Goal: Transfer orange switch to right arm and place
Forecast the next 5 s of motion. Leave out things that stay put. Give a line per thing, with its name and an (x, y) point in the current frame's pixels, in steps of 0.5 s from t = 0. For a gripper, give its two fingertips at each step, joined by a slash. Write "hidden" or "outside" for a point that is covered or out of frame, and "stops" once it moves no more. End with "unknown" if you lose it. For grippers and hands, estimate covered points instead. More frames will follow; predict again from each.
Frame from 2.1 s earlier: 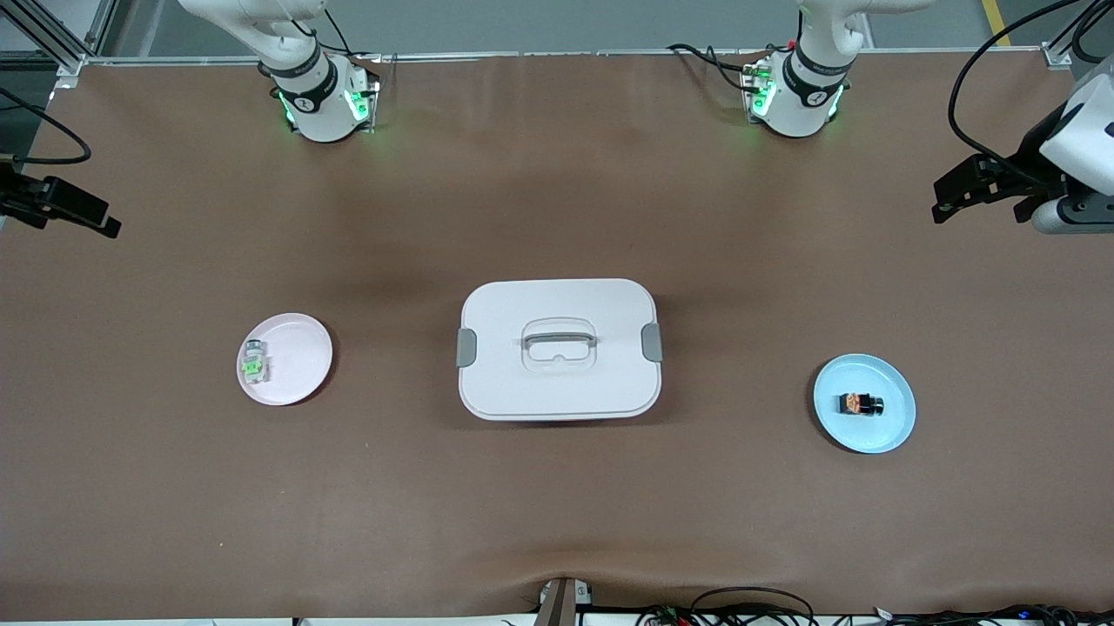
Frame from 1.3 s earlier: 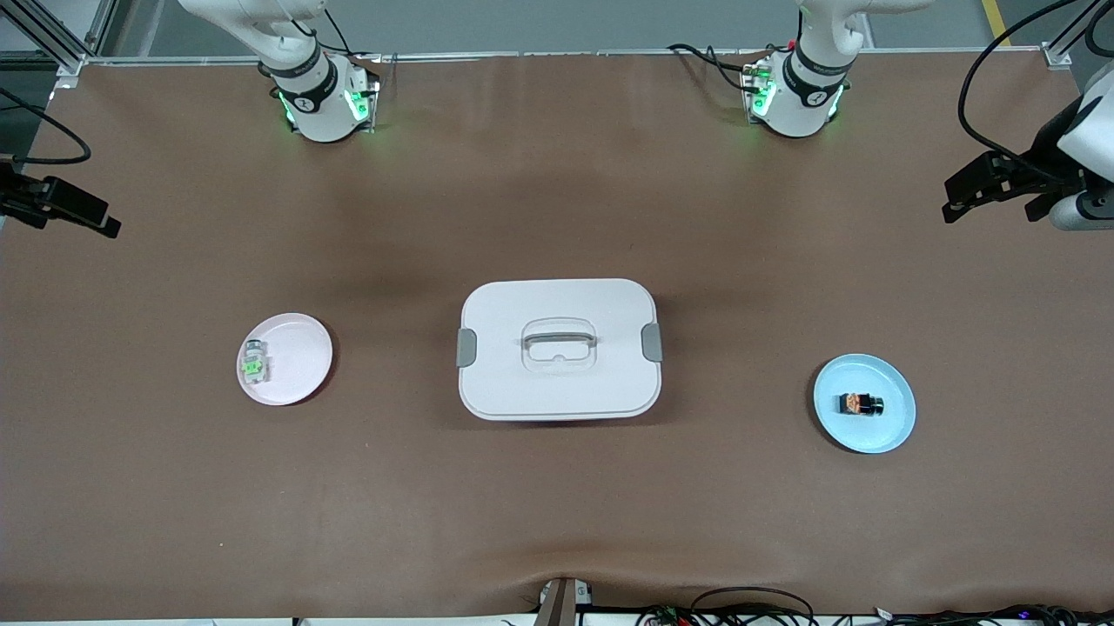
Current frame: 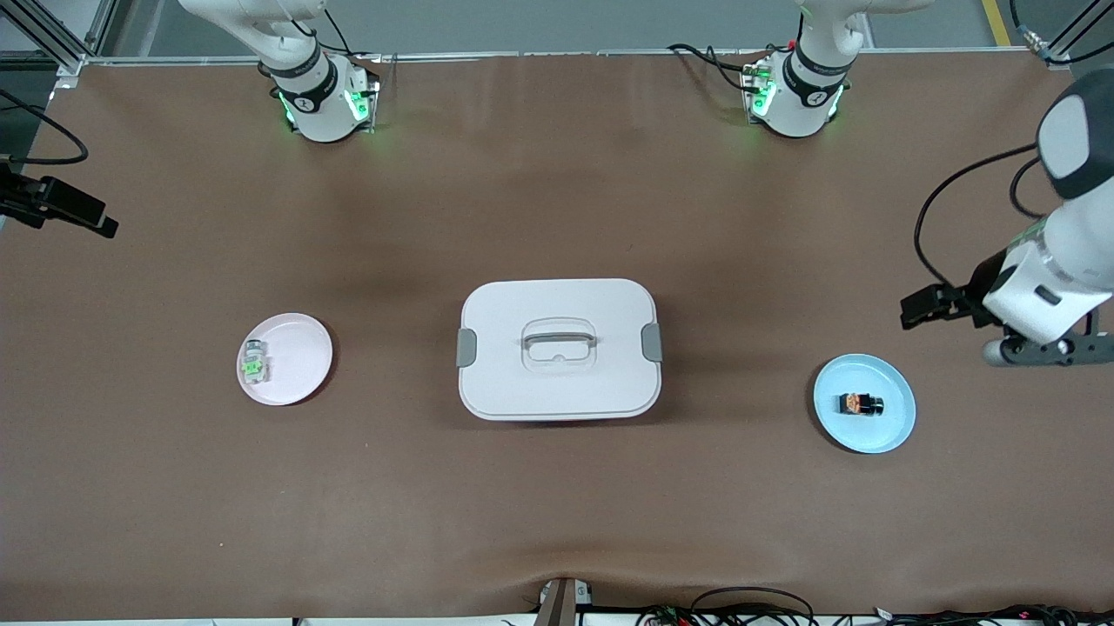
orange and black switch: (862, 403) (862, 403) (862, 403) (862, 403) (862, 403) (862, 403) (862, 403) (862, 403) (836, 393) (804, 379) (751, 351)
robot's left gripper: (906, 325)/(972, 323) (888, 375)/(947, 369) (869, 400)/(920, 386) (855, 393)/(908, 392) (844, 401)/(894, 405) (846, 403)/(894, 406) (843, 400)/(887, 403) (846, 401)/(881, 404) (854, 412)/(893, 415) (808, 386)/(847, 383) (739, 360)/(778, 349)

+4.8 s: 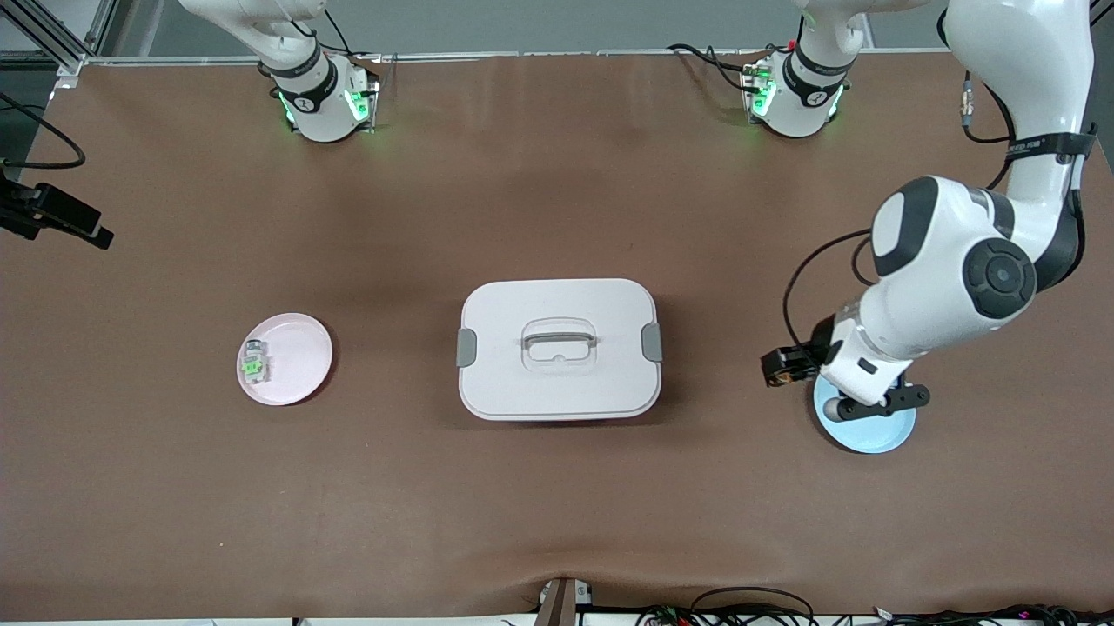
orange and black switch: (785, 370) (703, 325) (621, 279) (566, 245) (527, 217) (501, 213) (479, 209) (473, 206) stops
robot's left gripper: (766, 371)/(805, 363) (697, 342)/(733, 324) (608, 285)/(640, 259) (547, 238)/(574, 206) (519, 229)/(541, 193) (495, 222)/(515, 184) (472, 224)/(490, 186) (466, 220)/(485, 182) stops
robot's right gripper: (40, 233)/(108, 241) (80, 232)/(143, 234) (102, 233)/(164, 226) (128, 212)/(176, 213) (175, 209)/(207, 215) (179, 203)/(208, 209) (284, 177)/(310, 170) (368, 173)/(402, 156) (413, 189)/(450, 173) (433, 206)/(472, 192) (443, 213)/(483, 199)

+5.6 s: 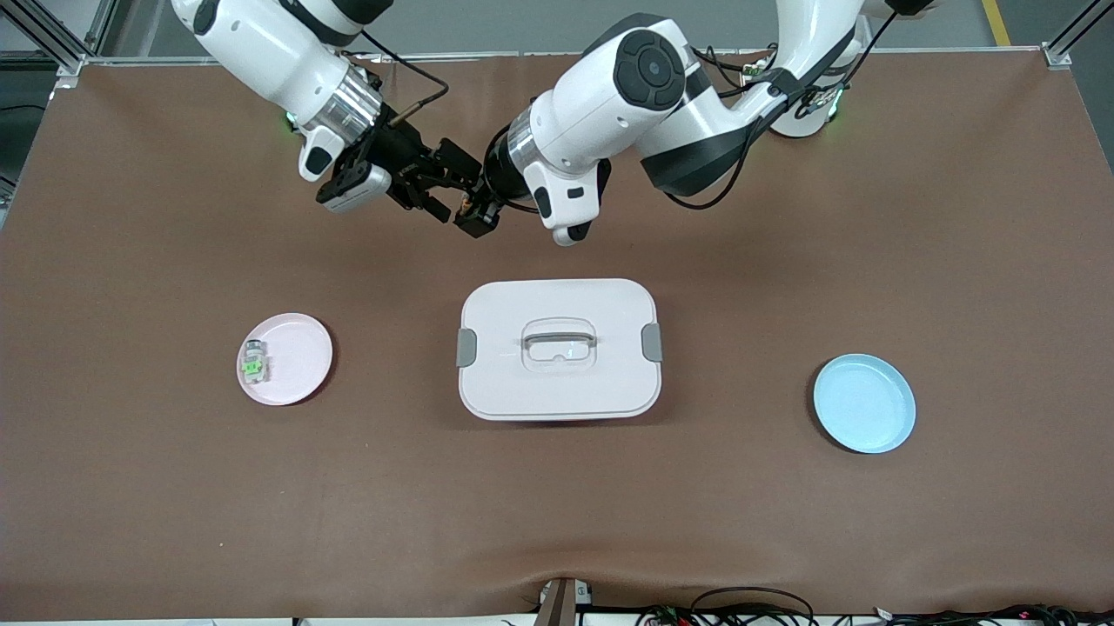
orange and black switch: (468, 205) (468, 205) (468, 205) (458, 211) (429, 224) (385, 235) (326, 251) (294, 269) (288, 292) (287, 315) (289, 337)
robot's left gripper: (461, 222)/(479, 185) (460, 222)/(479, 185) (460, 223)/(478, 185) (483, 239)/(506, 188) (589, 282)/(616, 232) (711, 318)/(753, 275) (811, 342)/(862, 306) (869, 330)/(936, 306) (915, 283)/(988, 271) (936, 225)/(1012, 222) (939, 211)/(1017, 208)
robot's right gripper: (450, 218)/(490, 204) (470, 216)/(489, 209) (472, 216)/(488, 210) (473, 217)/(489, 211) (446, 224)/(463, 215) (381, 238)/(400, 227) (319, 252)/(338, 240) (281, 272)/(299, 257) (273, 289)/(287, 272) (273, 322)/(284, 304) (277, 345)/(286, 328)

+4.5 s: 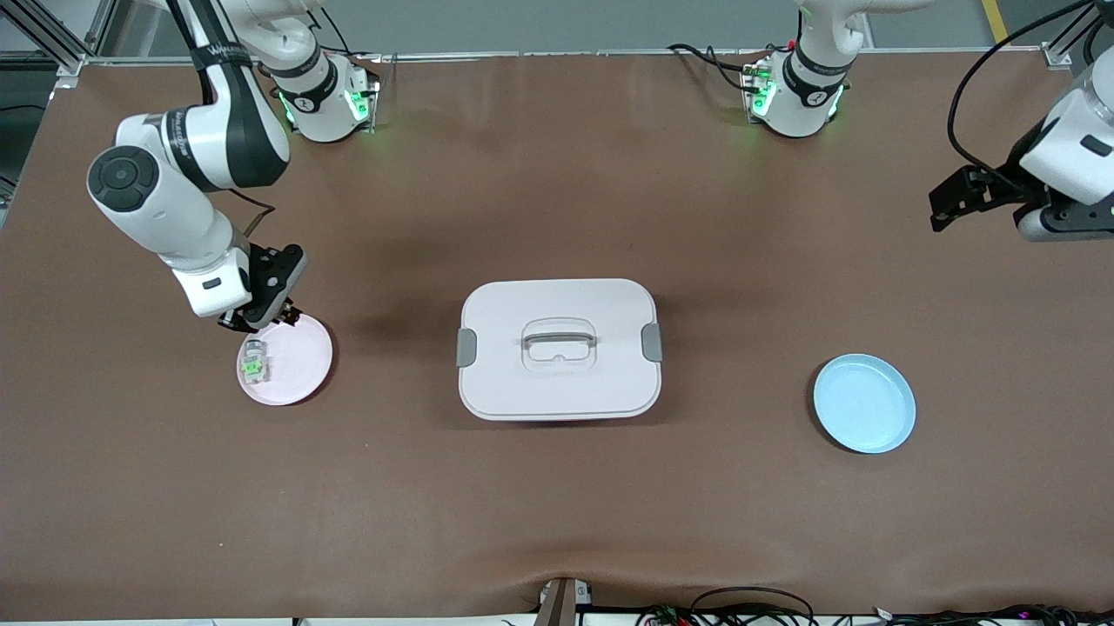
orange and black switch: (287, 315) (289, 337) (291, 346) (292, 350) stops
robot's right gripper: (273, 321)/(284, 304) (278, 345)/(286, 328) (279, 354)/(286, 337) (294, 360)/(300, 344) (288, 361)/(293, 345) (289, 361)/(294, 345) (290, 364)/(295, 348) (278, 381)/(291, 341) (254, 371)/(267, 326) (178, 350)/(198, 298) (135, 343)/(170, 292)

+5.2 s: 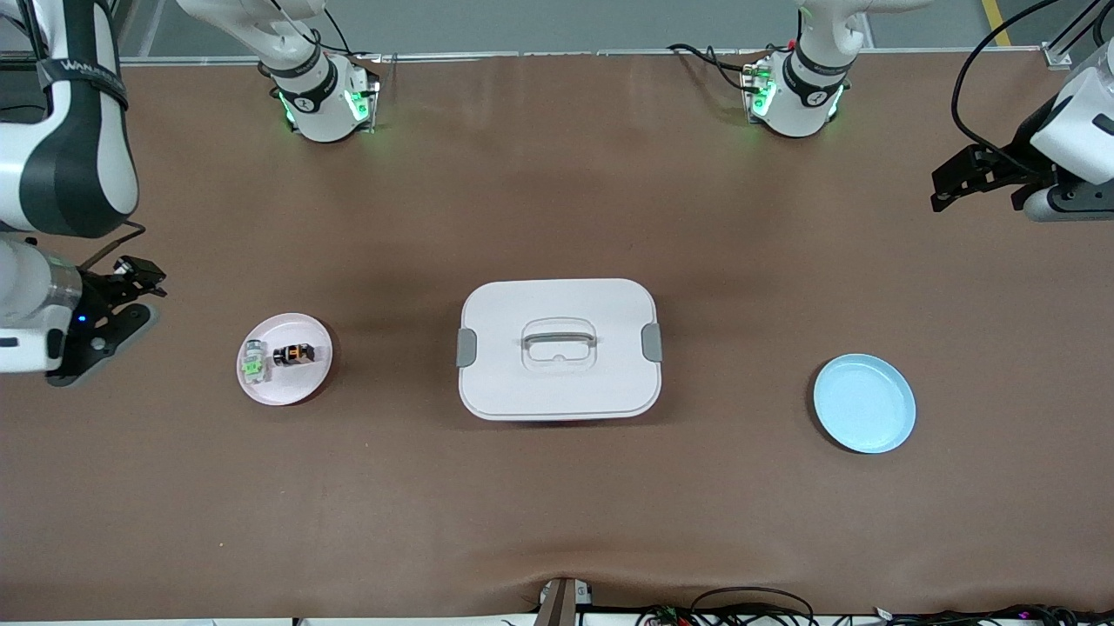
robot's right gripper: (106, 337)/(158, 292) (50, 332)/(123, 299) outside/(54, 293) outside/(45, 293) outside/(48, 290) outside/(63, 261) (2, 246)/(75, 238) (18, 226)/(90, 218) (36, 215)/(105, 207) (28, 207)/(97, 207) (26, 207)/(95, 207)

